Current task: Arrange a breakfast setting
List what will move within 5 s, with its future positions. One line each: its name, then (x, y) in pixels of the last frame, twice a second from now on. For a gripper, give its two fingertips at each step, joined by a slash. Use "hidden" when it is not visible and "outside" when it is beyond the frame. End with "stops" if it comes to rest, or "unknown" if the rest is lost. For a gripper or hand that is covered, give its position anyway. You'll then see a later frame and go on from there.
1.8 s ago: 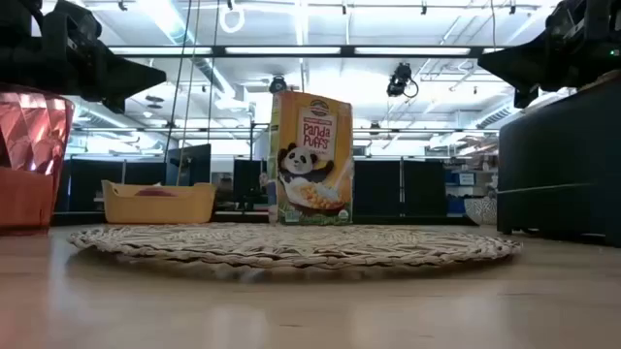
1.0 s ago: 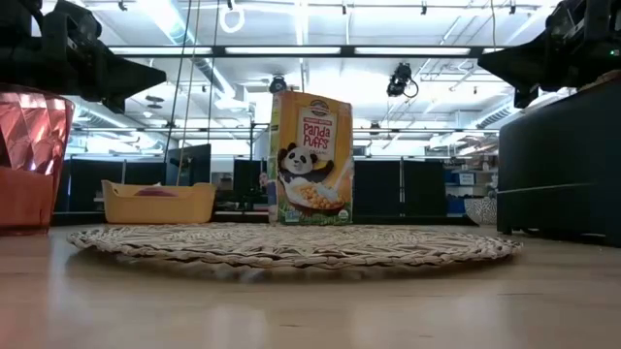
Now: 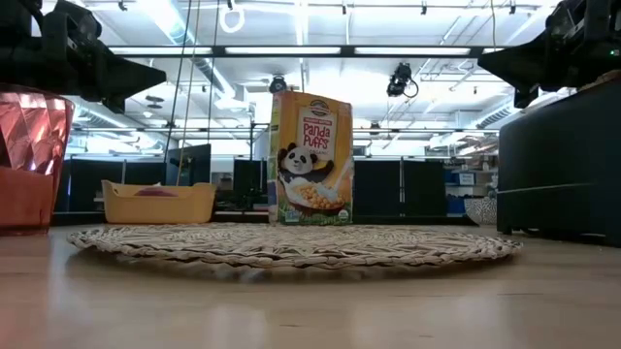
patterned ceramic bowl: (486, 211) (486, 211) (486, 211) (486, 211) (486, 211) (486, 211) (486, 211) (486, 211) (486, 211) (478, 196) (437, 158)
robot's right gripper: (476, 63)/(475, 64) (476, 63)/(475, 64) (476, 63)/(475, 64) (491, 9)/(490, 12) (449, 28)/(449, 28) (424, 69)/(425, 69) (447, 149)/(460, 148) (459, 196)/(476, 193) (464, 213)/(474, 211) (463, 205)/(464, 205) (416, 151)/(417, 151)

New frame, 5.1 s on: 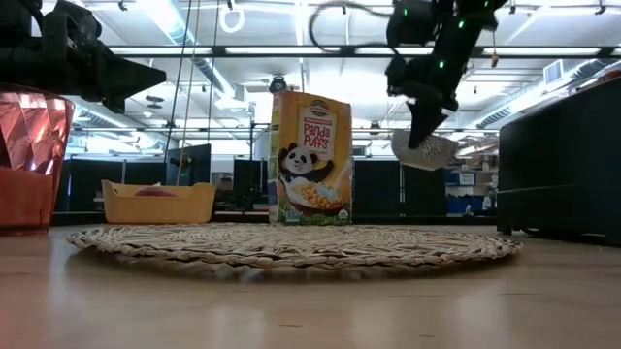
patterned ceramic bowl: (425, 149) (336, 130) (310, 184) (308, 192) (306, 200) stops
robot's right gripper: (411, 147)/(411, 147) (344, 133)/(343, 133) (337, 187)/(334, 186) (328, 194)/(324, 193) (338, 127)/(333, 130) (440, 67)/(448, 68) (600, 29)/(605, 51) outside outside outside outside

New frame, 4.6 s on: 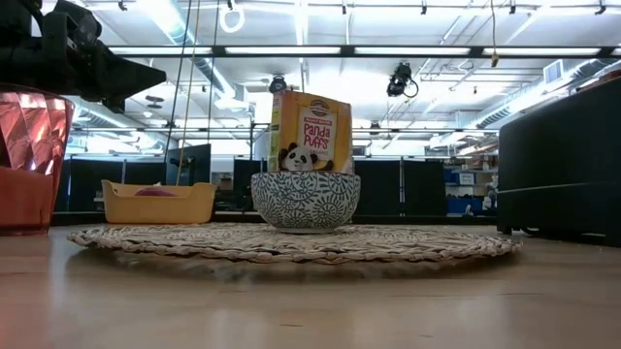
dark teal plate: hidden hidden hidden (451, 114) (311, 149) (172, 183) (144, 216) stops
slice of toast: (602, 116) hidden hidden hidden hidden (584, 118) stops
robot's right gripper: outside outside outside outside (278, 130)/(275, 128) (265, 191)/(259, 188) (318, 174)/(295, 165) (405, 11)/(406, 15) (531, 44)/(549, 51) (574, 84)/(600, 88) (569, 101)/(590, 102)

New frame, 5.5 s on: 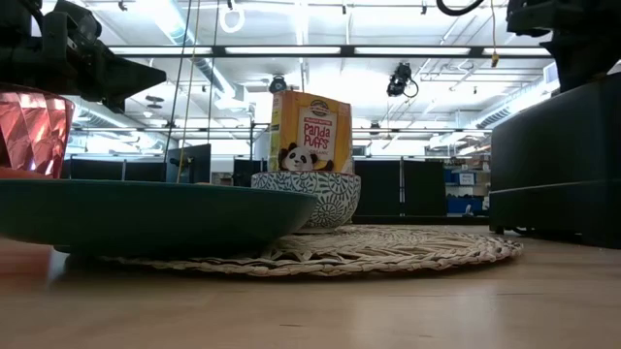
slice of toast: (584, 118) (578, 106) (572, 93) (582, 80) (590, 72) hidden hidden (142, 29) (156, 105) (168, 161) hidden
robot's right gripper: (569, 107)/(571, 107) (551, 86)/(552, 86) (564, 72)/(566, 72) (573, 57)/(575, 58) (585, 36)/(587, 37) outside outside outside (175, 88)/(176, 87) (183, 155)/(185, 147) (185, 149)/(195, 136)

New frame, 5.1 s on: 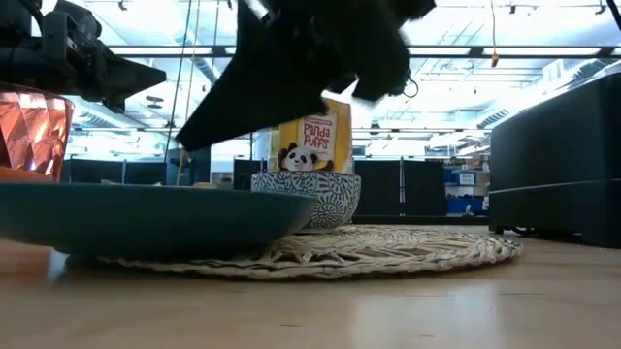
translucent red cup: (21, 160) (21, 160) (21, 160) (21, 160) (21, 160) (21, 160) (21, 160) (21, 160) (21, 160) (21, 160) (32, 149)
robot's left gripper: (166, 78)/(166, 78) (166, 78)/(166, 78) (166, 71)/(166, 70) (165, 46)/(165, 45) (181, 9)/(180, 8) outside (46, 1)/(46, 1) (26, 62)/(27, 55) (36, 87)/(40, 77) (30, 117)/(33, 112) (40, 116)/(40, 116)
robot's right gripper: (187, 142)/(198, 132) outside outside/(251, 4) outside outside outside outside outside outside outside outside

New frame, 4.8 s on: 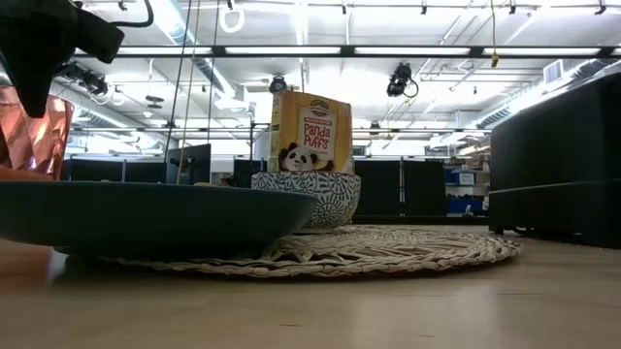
translucent red cup: (21, 160) (52, 129) (112, 84) (172, 63) (219, 66) (229, 72) (235, 55) (270, 83) (306, 111) (324, 136) (316, 149)
robot's left gripper: (38, 117)/(39, 115) (53, 91)/(53, 90) (105, 30)/(104, 29) (147, 18)/(146, 17) (199, 17)/(198, 17) (210, 25)/(210, 25) outside outside outside outside outside
robot's right gripper: outside outside (205, 54)/(218, 67) (199, 91)/(225, 107) (206, 102)/(225, 112) (220, 125)/(235, 132) (219, 107)/(237, 116) (312, 152)/(326, 153) (317, 164)/(320, 168) (312, 174)/(311, 180) (305, 193)/(309, 194)

